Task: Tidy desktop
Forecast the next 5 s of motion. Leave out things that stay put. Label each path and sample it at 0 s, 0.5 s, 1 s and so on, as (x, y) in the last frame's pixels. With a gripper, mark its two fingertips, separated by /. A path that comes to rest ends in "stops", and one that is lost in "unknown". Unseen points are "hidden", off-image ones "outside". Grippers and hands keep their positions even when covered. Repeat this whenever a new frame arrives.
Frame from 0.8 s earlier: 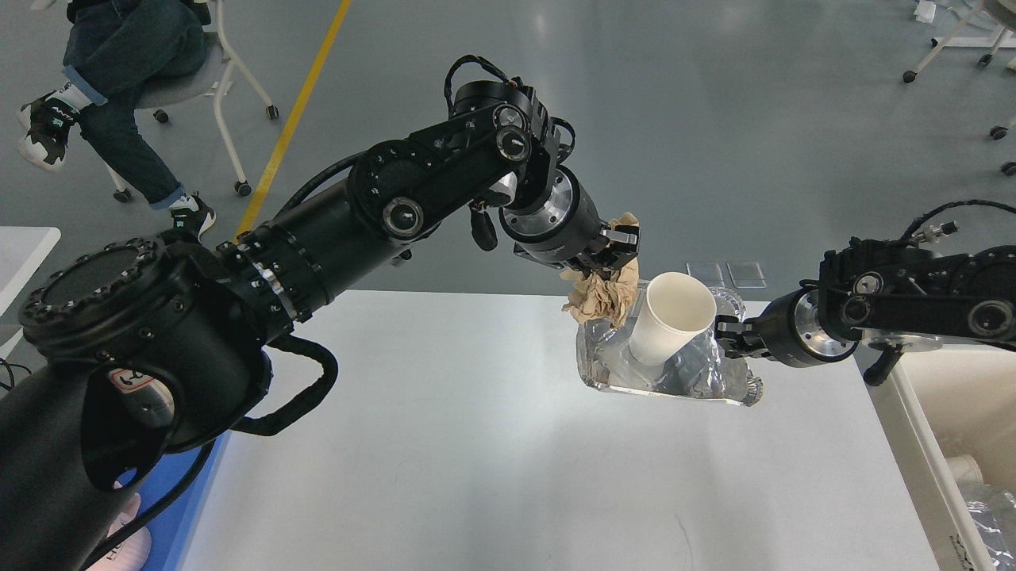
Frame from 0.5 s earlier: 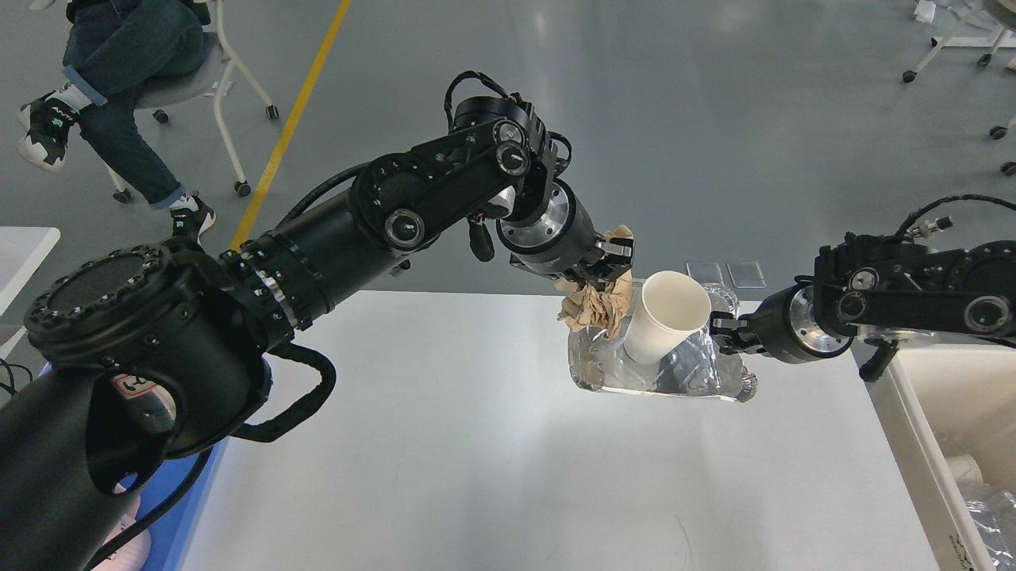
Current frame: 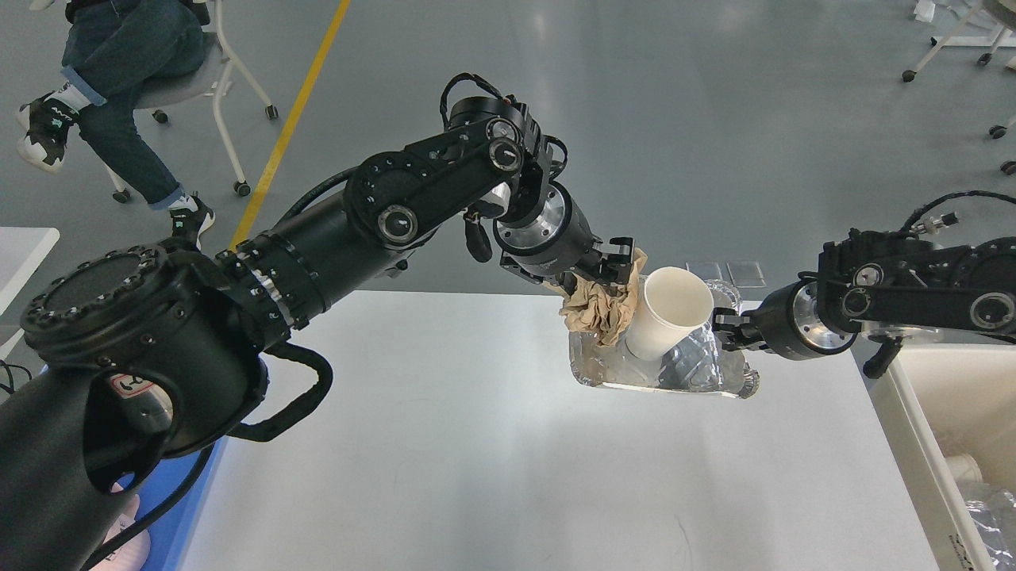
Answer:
crumpled brown paper: (603, 303) (610, 327) (612, 318) (641, 308) (658, 301) (814, 261) (984, 272) (1012, 302) (1011, 353) (1010, 404) hidden
white paper cup: (668, 312) (673, 314) (677, 310) (709, 303) (728, 297) (890, 272) hidden hidden hidden hidden hidden
aluminium foil tray: (662, 341) (662, 339) (666, 333) (694, 327) (709, 321) (864, 294) (994, 288) (1011, 310) (1007, 359) (1004, 407) (1009, 393)
robot's left gripper: (628, 277)/(556, 278) (627, 277)/(555, 289) (592, 134)/(547, 201) (385, 69)/(427, 136) (300, 151)/(355, 190) (265, 157)/(321, 197) (251, 172)/(307, 211) (230, 178)/(287, 217) (235, 184)/(290, 224) (239, 188)/(294, 228) (244, 192)/(297, 233)
robot's right gripper: (724, 341)/(724, 341) (726, 342)/(726, 342) (727, 339)/(727, 339) (757, 338)/(757, 338) (776, 336)/(776, 336) (922, 325)/(922, 325) outside outside outside outside outside

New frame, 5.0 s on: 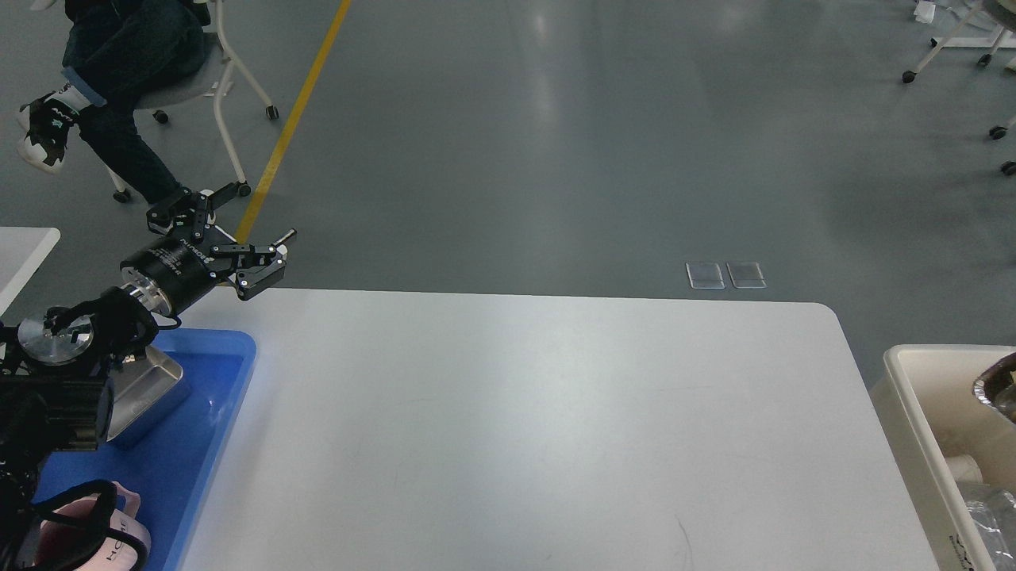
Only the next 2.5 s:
aluminium foil tray: (1010, 392) (1010, 415) (997, 509) (995, 511) (995, 512) hidden
robot's right gripper: outside outside outside outside (897, 84)/(875, 154) (676, 172)/(640, 227)

